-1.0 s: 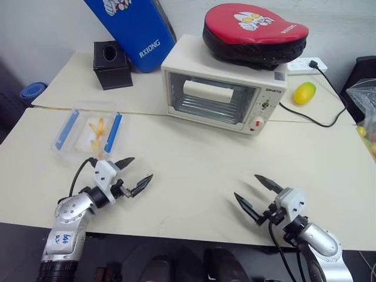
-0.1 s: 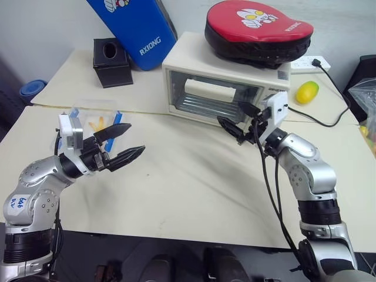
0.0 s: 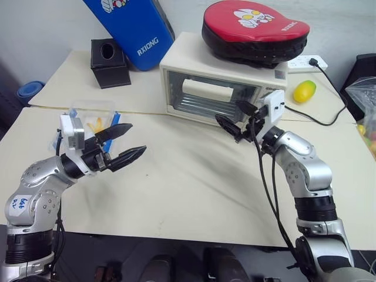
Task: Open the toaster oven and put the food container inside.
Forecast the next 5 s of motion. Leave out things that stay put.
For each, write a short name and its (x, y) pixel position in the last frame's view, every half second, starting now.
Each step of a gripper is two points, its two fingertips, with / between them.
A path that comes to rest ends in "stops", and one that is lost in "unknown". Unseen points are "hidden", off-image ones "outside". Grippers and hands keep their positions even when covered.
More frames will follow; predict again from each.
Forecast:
glass toaster oven door: (210, 99) (201, 114) (194, 125) (199, 135) (200, 140) stops
clear food container with blue clips: (89, 131) (85, 132) (82, 132) (89, 130) (89, 130) (89, 130) (89, 130) (91, 128) (88, 127) (134, 120) (183, 122)
left gripper: (132, 125)/(146, 147) (138, 100)/(149, 113) (162, 88)/(163, 90) (167, 122)/(169, 124) (119, 149)/(131, 150) (54, 160)/(74, 161) (72, 143)/(75, 148) (90, 140)/(86, 150) (72, 140)/(70, 147) (106, 110)/(106, 116) (156, 106)/(155, 110)
right gripper: (236, 102)/(215, 115) (219, 125)/(202, 145) (211, 140)/(197, 164) (233, 152)/(218, 174) (245, 146)/(227, 170) (232, 138)/(216, 166) (227, 136)/(212, 164) (227, 133)/(211, 162) (224, 133)/(208, 161) (239, 140)/(222, 166) (251, 146)/(230, 170)

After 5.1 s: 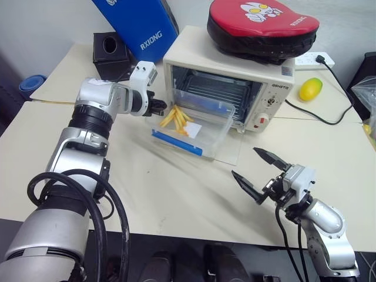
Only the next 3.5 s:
glass toaster oven door: (201, 139) (204, 140) (206, 140) (202, 139) (198, 139) (198, 131) (203, 111) (210, 96)
clear food container with blue clips: (193, 123) (202, 125) (206, 121) (209, 102) (208, 95) stops
left gripper: (166, 105)/(165, 109) (168, 127)/(167, 131) (166, 144)/(166, 147) (182, 115)/(182, 118) (164, 114)/(167, 125) (133, 131)/(139, 157) (121, 134)/(135, 157) (114, 150)/(128, 173)
right gripper: (253, 147)/(231, 170) (236, 154)/(223, 169) (218, 154)/(215, 160) (218, 122)/(216, 125) (227, 137)/(226, 140) (235, 152)/(235, 154) (230, 139)/(227, 148) (246, 150)/(240, 167)

